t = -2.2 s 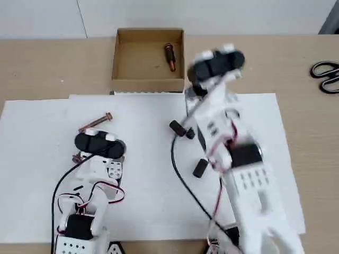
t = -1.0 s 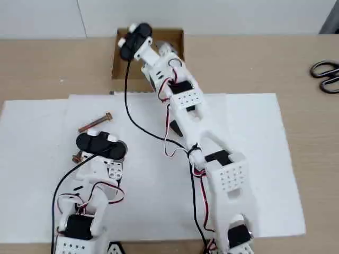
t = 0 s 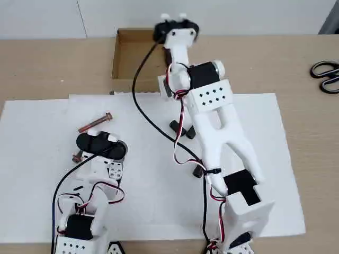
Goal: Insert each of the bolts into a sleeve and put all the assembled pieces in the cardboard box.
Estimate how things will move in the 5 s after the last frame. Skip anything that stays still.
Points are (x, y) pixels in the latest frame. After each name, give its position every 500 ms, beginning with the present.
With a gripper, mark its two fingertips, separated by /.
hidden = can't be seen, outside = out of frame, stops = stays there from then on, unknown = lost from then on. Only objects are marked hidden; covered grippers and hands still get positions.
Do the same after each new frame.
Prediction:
left gripper: (117, 141)/(120, 142) (117, 141)/(120, 142) (117, 141)/(120, 142) (117, 141)/(120, 142) (117, 141)/(120, 142) (117, 141)/(120, 142) (117, 141)/(120, 142) (105, 135)/(109, 136) (84, 113)/(97, 117) (80, 107)/(96, 120) (88, 108)/(101, 120)
right gripper: (173, 88)/(192, 86) (179, 103)/(200, 105) (181, 113)/(203, 118) (183, 121)/(202, 128) (184, 127)/(201, 133) (187, 128)/(199, 134) (190, 116)/(201, 120) (214, 120)/(225, 124) (246, 149)/(258, 154) (256, 165)/(266, 172) (257, 165)/(267, 173)

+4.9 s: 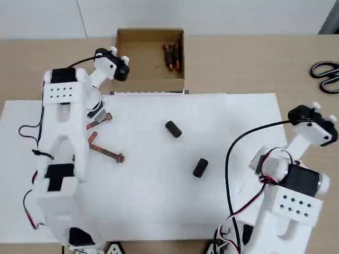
copper bolt: (96, 122) (96, 122) hidden hidden (79, 75) (81, 94) (109, 118) (122, 128) (137, 136) (142, 139) (143, 142)
black sleeve: hidden hidden hidden hidden (260, 138) (239, 144) (203, 153) (174, 164) (166, 163) stops
left gripper: (86, 107)/(101, 120) (93, 110)/(105, 121) (99, 116)/(103, 122) (89, 95)/(95, 101) (80, 75)/(86, 80) (77, 91)/(87, 92) (100, 108)/(109, 106) (110, 120)/(120, 116) (127, 129)/(136, 123) (132, 132)/(142, 127) (133, 133)/(143, 129)
right gripper: (257, 165)/(267, 173) (257, 165)/(267, 173) (257, 165)/(267, 173) (255, 155)/(266, 160) (252, 144)/(266, 148) (231, 148)/(245, 148) (197, 157)/(209, 152) (170, 169)/(181, 162) (162, 171)/(172, 162) stops

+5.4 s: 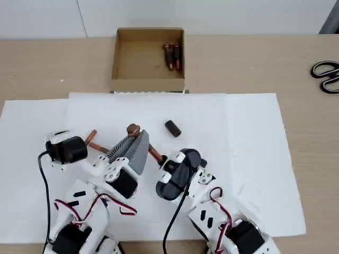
copper bolt: (145, 143) (149, 146) (159, 158) (164, 166) (166, 167) (169, 165) (180, 153) (182, 119) (164, 77) (158, 61) (160, 62)
black sleeve: (165, 162) (164, 162) hidden hidden hidden hidden hidden (189, 138) hidden hidden hidden
left gripper: (135, 135)/(145, 130) (141, 138)/(150, 135) (153, 153)/(162, 153) (153, 159)/(165, 169) (144, 154)/(163, 167) (121, 143)/(136, 147) (104, 136)/(108, 136) (104, 136)/(108, 136) (102, 136)/(106, 136) stops
right gripper: (161, 170)/(171, 162) (161, 170)/(171, 161) (161, 171)/(171, 162) (160, 172)/(170, 163) (161, 171)/(171, 163) (164, 170)/(174, 162) (174, 156)/(185, 150) (175, 123)/(187, 118) (160, 82)/(171, 78) (155, 76)/(167, 71) (158, 94)/(172, 88)

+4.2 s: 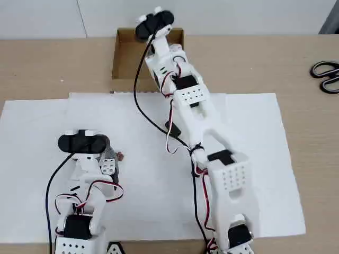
copper bolt: (157, 60) (159, 61) (161, 63) stops
left gripper: (101, 135)/(105, 136) (101, 135)/(105, 136) (101, 135)/(105, 136) (101, 135)/(105, 136) (101, 135)/(105, 136) (101, 135)/(105, 136) (101, 135)/(105, 136) (89, 135)/(93, 135) (70, 129)/(78, 130) (83, 125)/(92, 139) (104, 137)/(108, 153)
right gripper: (154, 65)/(164, 61) (156, 83)/(169, 78) (159, 101)/(174, 94) (162, 119)/(179, 111) (164, 123)/(179, 116) (166, 128)/(178, 121) (168, 132)/(178, 126) (189, 108)/(200, 103) (231, 134)/(243, 132) (254, 162)/(266, 162) (255, 165)/(267, 165)

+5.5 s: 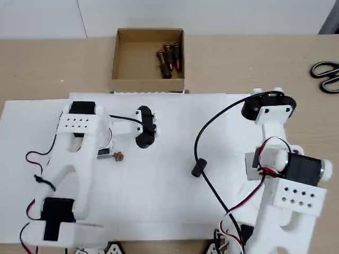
copper bolt: (107, 151) (107, 151) (107, 151) (109, 147) (117, 127) (120, 118) (117, 127) (124, 137) (135, 147) (137, 154) (142, 159)
black sleeve: hidden hidden hidden hidden (257, 148) (243, 165) (215, 166) (185, 170) (154, 175) (153, 172) (154, 171)
left gripper: (110, 141)/(112, 155) (110, 142)/(112, 156) (112, 145)/(113, 158) (115, 144)/(115, 152) (123, 123)/(123, 132) (119, 111)/(126, 116) (109, 118)/(119, 116) (115, 129)/(126, 125) (126, 141)/(137, 137) (128, 148)/(139, 143) (134, 153)/(145, 150)
right gripper: (254, 165)/(266, 165) (254, 165)/(266, 165) (254, 165)/(266, 165) (254, 163)/(266, 163) (251, 153)/(265, 152) (236, 165)/(249, 162) (208, 166)/(220, 161) (178, 173)/(190, 166) (148, 182)/(159, 173) stops

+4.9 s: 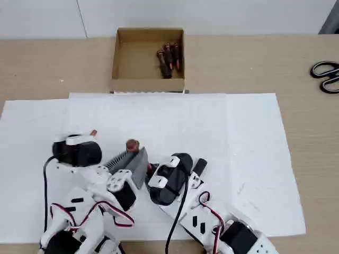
copper bolt: (141, 157) (147, 167) (152, 174) (156, 171) (187, 152) (188, 102) (166, 64) (155, 60) hidden (138, 69) (131, 71)
black sleeve: (154, 171) hidden hidden (156, 173) (185, 155) (187, 104) hidden hidden hidden (140, 76) (133, 78)
left gripper: (133, 151)/(144, 148) (139, 160)/(149, 161) (139, 164)/(154, 170) (113, 150)/(123, 153) (102, 141)/(106, 141) (98, 137)/(103, 138) stops
right gripper: (148, 179)/(159, 170) (148, 179)/(159, 171) (149, 179)/(159, 171) (150, 178)/(161, 169) (179, 156)/(191, 150) (180, 106)/(192, 102) (161, 69)/(172, 65) (151, 65)/(162, 61) (148, 64)/(166, 57) (157, 57)/(177, 51) (161, 42)/(186, 36)

